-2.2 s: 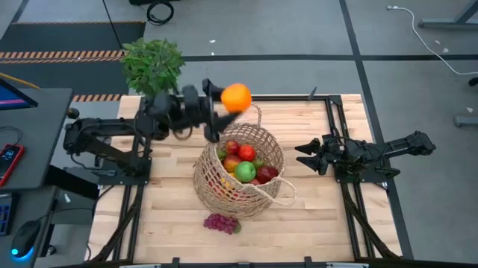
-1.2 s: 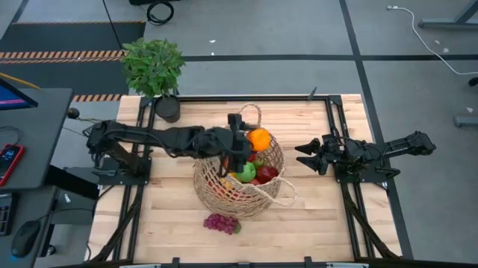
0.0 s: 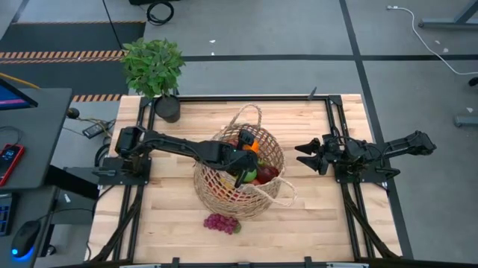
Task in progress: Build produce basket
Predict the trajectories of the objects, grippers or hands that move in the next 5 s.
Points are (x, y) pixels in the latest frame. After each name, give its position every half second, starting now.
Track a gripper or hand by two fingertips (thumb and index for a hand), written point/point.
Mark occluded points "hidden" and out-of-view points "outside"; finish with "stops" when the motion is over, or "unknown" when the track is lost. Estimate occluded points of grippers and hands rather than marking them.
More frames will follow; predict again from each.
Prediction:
orange: (250, 146) (260, 148) stops
robot's left gripper: (252, 140)/(246, 155) (253, 133)/(251, 151) (257, 103)/(270, 125) (239, 153)/(244, 175) (212, 218)/(210, 235) (217, 229)/(216, 242) (222, 223)/(218, 240) (224, 216)/(219, 232) (225, 214)/(222, 226) (222, 220)/(221, 226) (219, 220)/(219, 224)

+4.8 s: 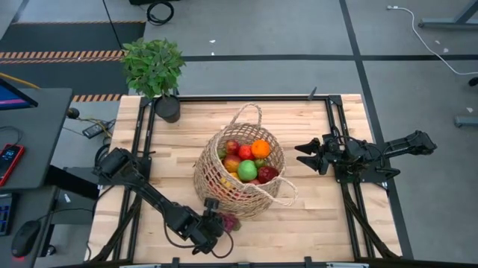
purple grape bunch: (223, 222) (220, 221) (220, 218) (223, 205) (221, 175) (232, 154) (244, 135) (252, 121) (256, 128) (249, 151) (239, 152)
robot's left gripper: (221, 221)/(220, 226) (216, 220)/(216, 223) (216, 217)/(215, 220) (215, 201)/(215, 205) (212, 171)/(212, 176) (222, 153)/(222, 158) (233, 131)/(234, 134) (242, 119)/(242, 121) (250, 124)/(251, 128) (249, 151)/(249, 154) (252, 142)/(255, 155)

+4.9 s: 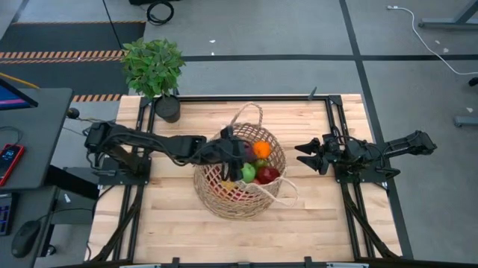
robot's left gripper: (249, 147)/(251, 157) (229, 129)/(233, 140) (198, 145)/(198, 149) (172, 130)/(171, 131) (176, 140)/(176, 140) (185, 150)/(185, 151) stops

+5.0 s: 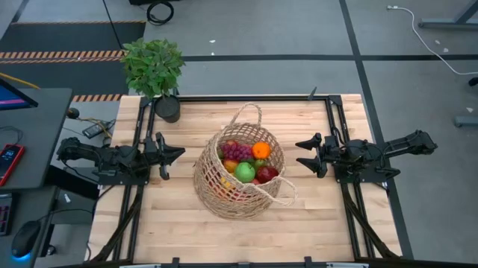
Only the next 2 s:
human hand: outside (1, 254)/(20, 240) (3, 251)/(21, 233) (5, 247)/(21, 227) (6, 245)/(22, 222)

